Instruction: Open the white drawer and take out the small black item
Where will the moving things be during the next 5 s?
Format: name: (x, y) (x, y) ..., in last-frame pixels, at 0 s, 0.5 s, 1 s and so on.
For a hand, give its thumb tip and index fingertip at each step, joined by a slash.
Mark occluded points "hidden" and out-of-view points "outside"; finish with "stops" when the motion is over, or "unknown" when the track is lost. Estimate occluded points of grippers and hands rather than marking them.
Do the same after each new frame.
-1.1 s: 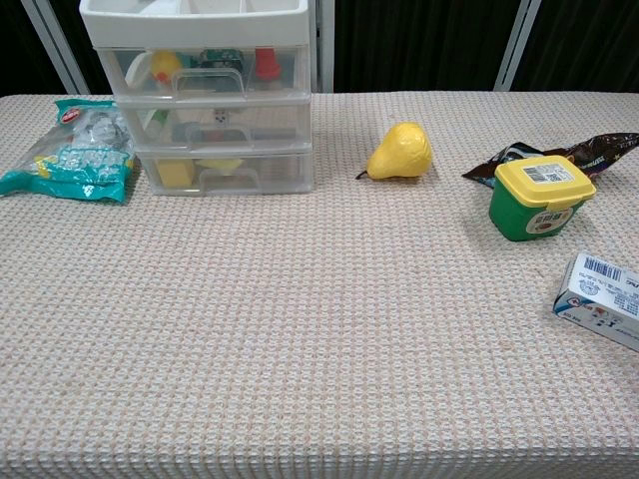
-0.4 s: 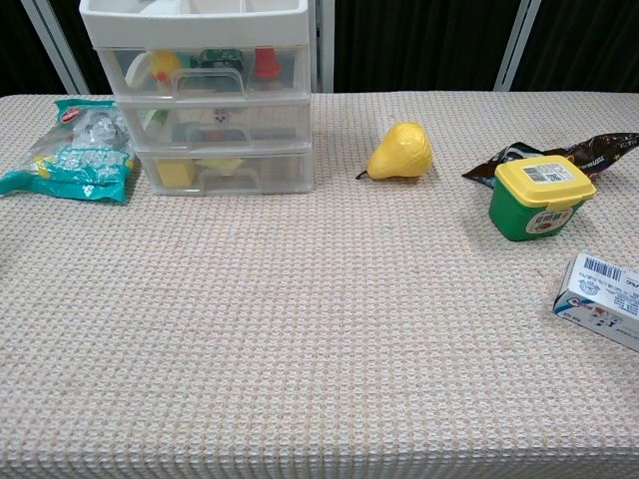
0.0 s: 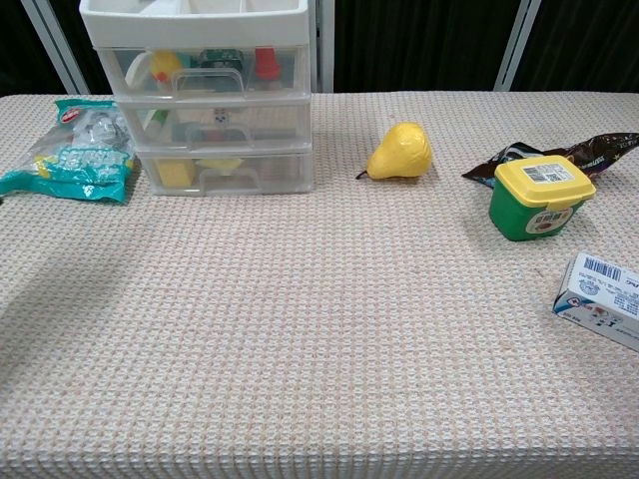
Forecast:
translucent white plastic drawer: (206, 73) (206, 73) (206, 73) (208, 71) (209, 70) (204, 74) (202, 77) (202, 77) (202, 77) (200, 83) (196, 100)
small black and green toy tank: (219, 68) (219, 68) (219, 68) (221, 66) (223, 65) (219, 68) (216, 69) (216, 69) (216, 69) (215, 74) (213, 85)
black and silver robot hand: outside (181, 151)/(198, 95) (215, 133)/(225, 90) (226, 122)/(237, 88) (229, 113)/(243, 85) (216, 121)/(233, 102) (191, 127)/(211, 108) (160, 101)/(184, 67) (150, 86)/(178, 51) (151, 108)/(181, 77) (146, 124)/(178, 103)

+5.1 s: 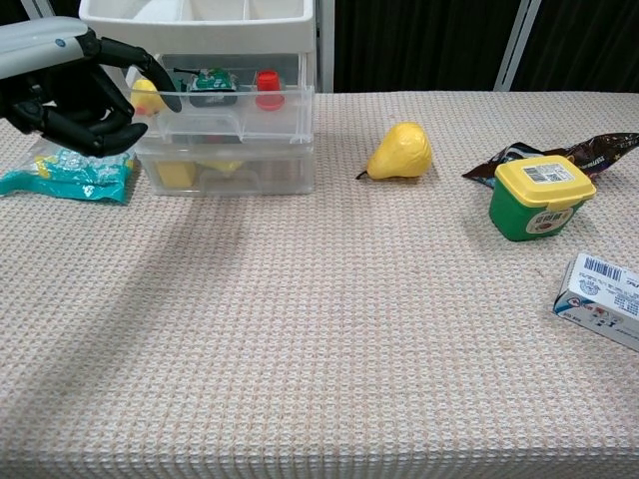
translucent white plastic drawer: (196, 103) (195, 116) (195, 115) (192, 109) (192, 109) (192, 109) (192, 108) (190, 102) (188, 99) (190, 107) (190, 107)
small black and green toy tank: (213, 88) (212, 98) (210, 101) (207, 101) (207, 101) (207, 101) (206, 100) (202, 95) (187, 75) (172, 51) (211, 202)
black and silver robot hand: (145, 128)/(178, 109) (138, 142)/(176, 124) (128, 148)/(174, 106) (115, 111)/(163, 45) (136, 64)/(171, 19) (180, 98)/(216, 58) (186, 111)/(225, 79) (187, 110)/(226, 84) (179, 89)/(210, 64) (171, 73)/(196, 39) (206, 224)/(236, 193)

